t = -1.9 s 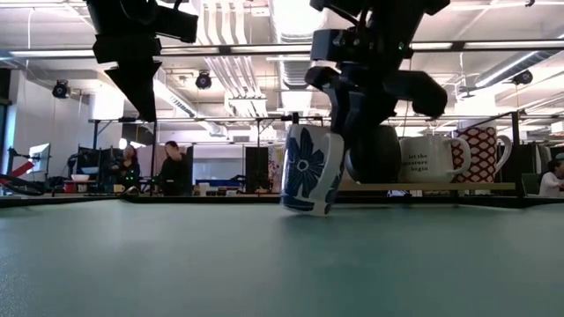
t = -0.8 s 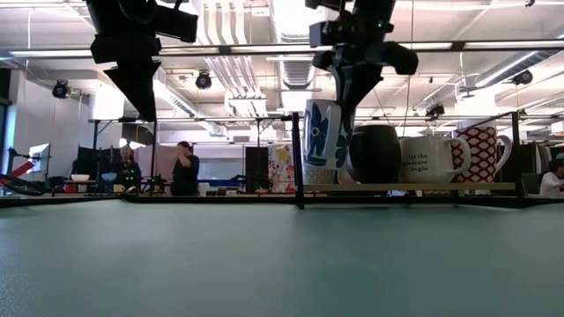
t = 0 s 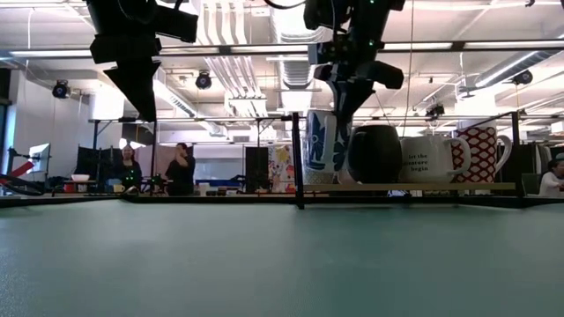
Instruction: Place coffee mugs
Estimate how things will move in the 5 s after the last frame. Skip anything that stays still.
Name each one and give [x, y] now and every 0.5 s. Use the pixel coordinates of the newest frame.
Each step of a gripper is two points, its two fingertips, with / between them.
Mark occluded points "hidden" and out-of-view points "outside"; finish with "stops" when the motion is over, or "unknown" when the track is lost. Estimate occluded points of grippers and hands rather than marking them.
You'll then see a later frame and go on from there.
blue floral mug: [328, 141] [327, 146] [327, 151] stops
robot's left gripper: [153, 117]/[153, 120] [153, 117]/[153, 120] [154, 117]/[154, 120] [155, 117]/[154, 120] [155, 117]/[155, 120] [155, 117]/[155, 120] [155, 116]/[154, 118] [152, 102]/[150, 104] [148, 99]/[146, 99] [148, 85]/[147, 83] [151, 77]/[152, 75]
robot's right gripper: [340, 139]/[340, 139] [339, 144]/[339, 144] [338, 149]/[338, 149] [336, 149]/[336, 149] [335, 149]/[334, 148] [331, 147]/[329, 146] [339, 121]/[337, 121] [371, 94]/[369, 95] [410, 117]/[408, 119] [424, 149]/[422, 151] [430, 169]/[429, 170]

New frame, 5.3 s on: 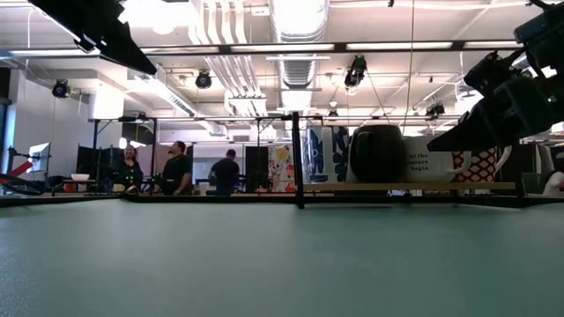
robot's left gripper: [154, 73]/[156, 72] [155, 77]/[157, 77] [142, 94]/[144, 93] [146, 76]/[148, 69] [139, 80]/[140, 72] [139, 94]/[141, 87] stops

